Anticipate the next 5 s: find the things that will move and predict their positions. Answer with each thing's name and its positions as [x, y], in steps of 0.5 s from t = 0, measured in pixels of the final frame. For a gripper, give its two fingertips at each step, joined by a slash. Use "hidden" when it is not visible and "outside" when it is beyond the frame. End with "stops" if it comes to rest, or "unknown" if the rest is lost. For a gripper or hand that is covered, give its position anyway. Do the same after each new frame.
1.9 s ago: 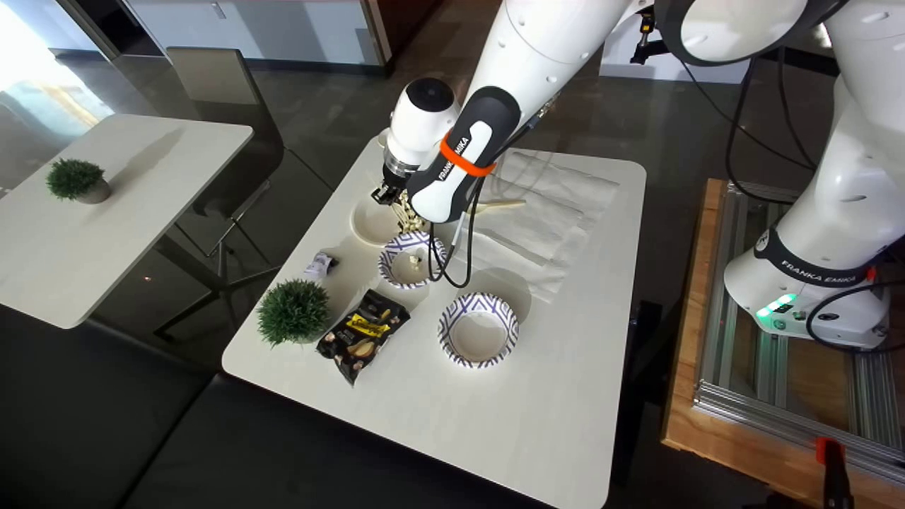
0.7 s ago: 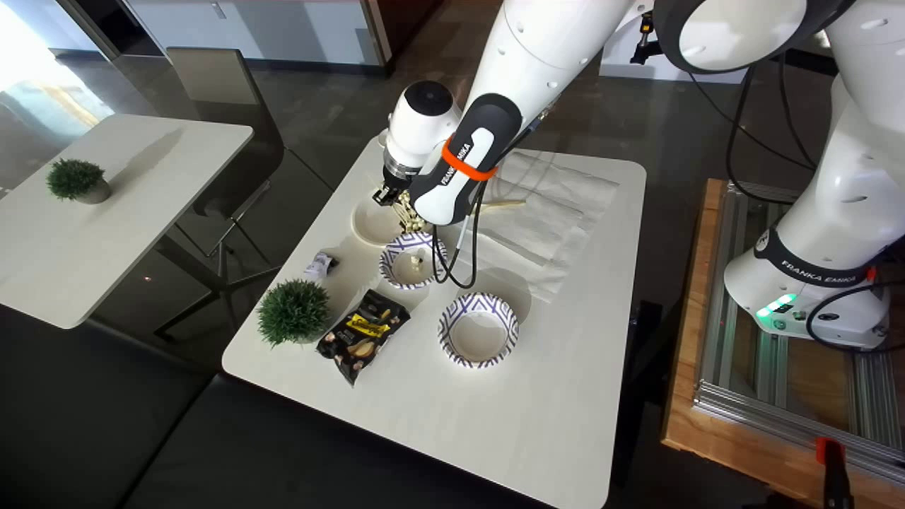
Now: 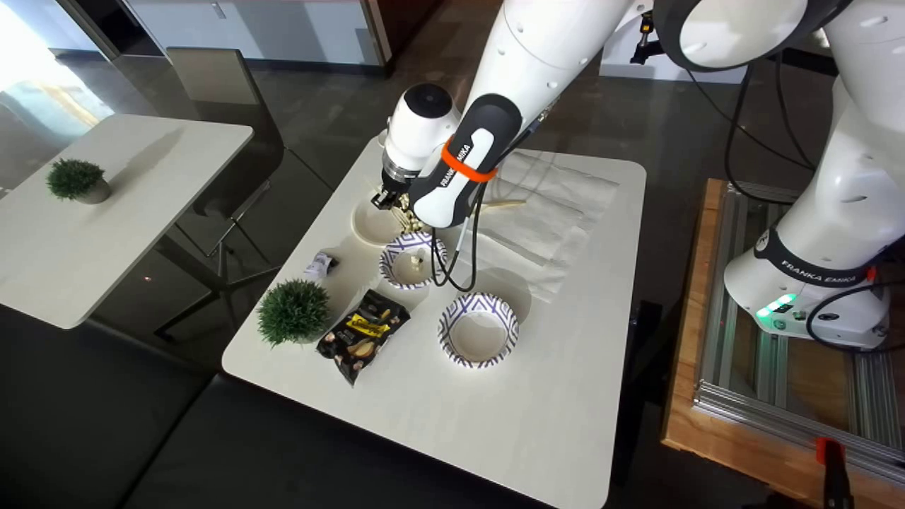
gripper: [390, 204]/[387, 207] [387, 202]/[384, 205] [385, 205]/[382, 208] [387, 202]/[384, 205] [391, 201]/[388, 204] [392, 201]/[389, 204] [407, 196]/[404, 198] [396, 199]/[393, 202] [379, 195]/[376, 198] [375, 200]/[371, 203] [382, 216]/[379, 220]

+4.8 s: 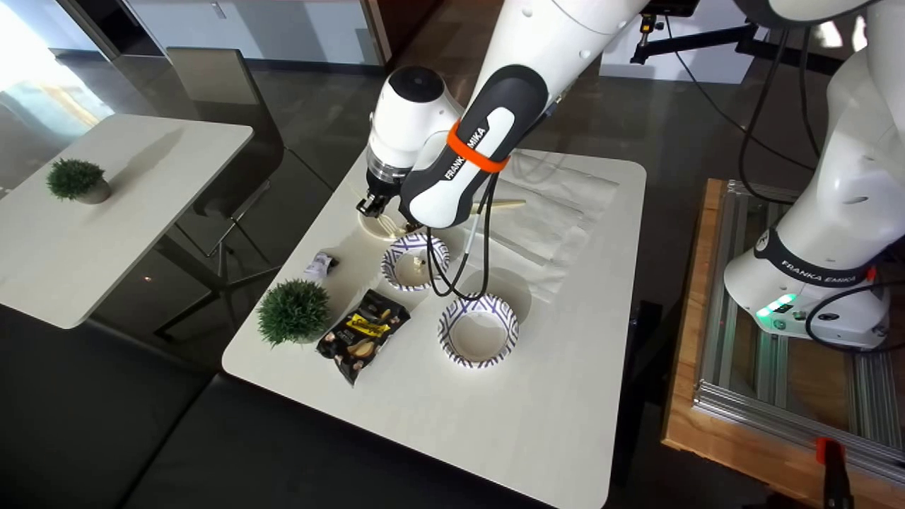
wooden fork: [378, 215] [386, 222] [387, 229] [388, 239] [390, 245] [390, 248] [390, 250] [393, 253] [396, 255] [394, 255] [388, 251]
popcorn piece: [397, 235] [404, 240] [405, 249] [405, 258] stops
gripper: [377, 211]/[373, 214] [387, 221]/[384, 224] [387, 229]/[384, 232] [386, 237]/[383, 240] [386, 242]/[384, 246] [379, 246]/[376, 250] [378, 244]/[376, 249] [385, 240]/[384, 244] [390, 242]/[388, 247] [392, 239]/[390, 243] [384, 241]/[382, 246]

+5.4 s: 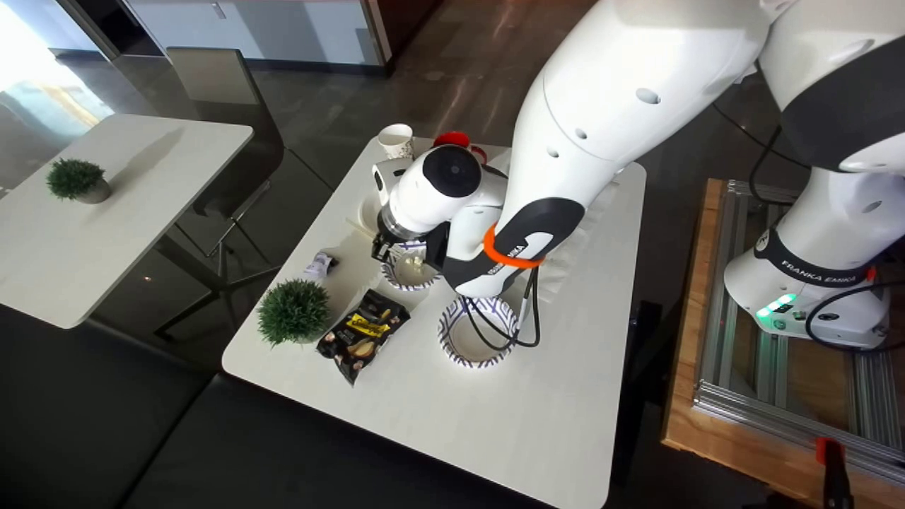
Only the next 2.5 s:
wooden fork: [380, 245] [394, 222] [440, 208] [482, 204] [484, 215] [485, 223]
gripper: [378, 239]/[376, 244] [395, 223]/[392, 227] [438, 207]/[435, 211] [481, 199]/[478, 203] [482, 212]/[479, 215] [481, 219]/[478, 222]

